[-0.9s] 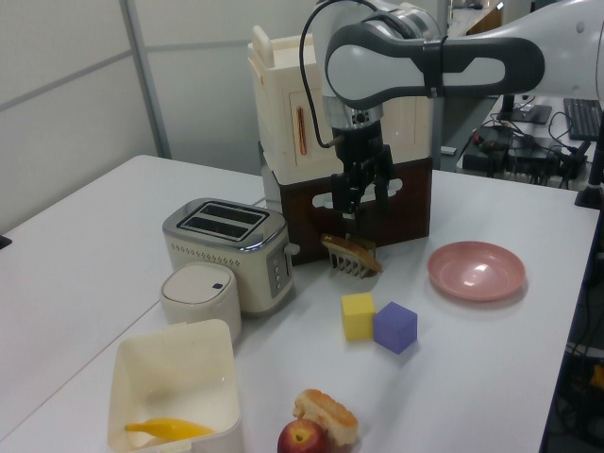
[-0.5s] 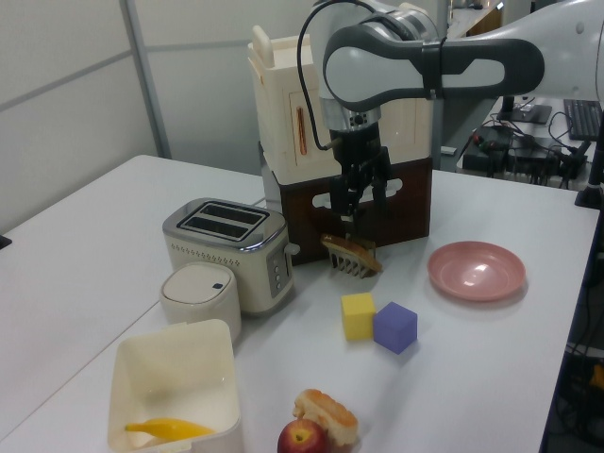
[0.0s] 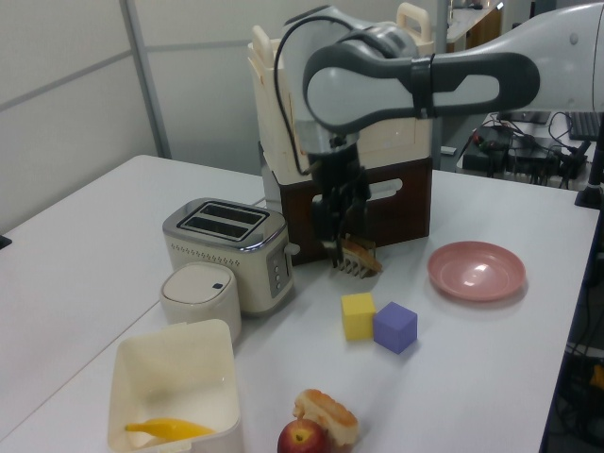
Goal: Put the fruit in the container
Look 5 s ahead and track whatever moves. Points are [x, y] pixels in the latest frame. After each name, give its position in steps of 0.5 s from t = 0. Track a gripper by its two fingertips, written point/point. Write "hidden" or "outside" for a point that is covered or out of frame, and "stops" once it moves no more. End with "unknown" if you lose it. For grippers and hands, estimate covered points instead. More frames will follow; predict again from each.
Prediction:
red apple: [303, 444] [303, 444] [303, 443] [300, 441] [294, 393] [266, 332] [220, 346] [200, 393] [206, 389] [214, 380] [215, 384]
yellow banana: [172, 429] [172, 429] [172, 429] [172, 429] [172, 429] [172, 429] [172, 429] [168, 429] [174, 422] [179, 415] [180, 413]
gripper: [362, 229]/[339, 256] [319, 310]/[311, 347] [297, 379]/[313, 420] [296, 422]/outside [287, 381]/[301, 419] [276, 310]/[273, 342] [231, 323]/[214, 356] [210, 383]/[193, 423] [200, 370]/[179, 415] [238, 279]/[212, 317] [345, 214]/[317, 243]

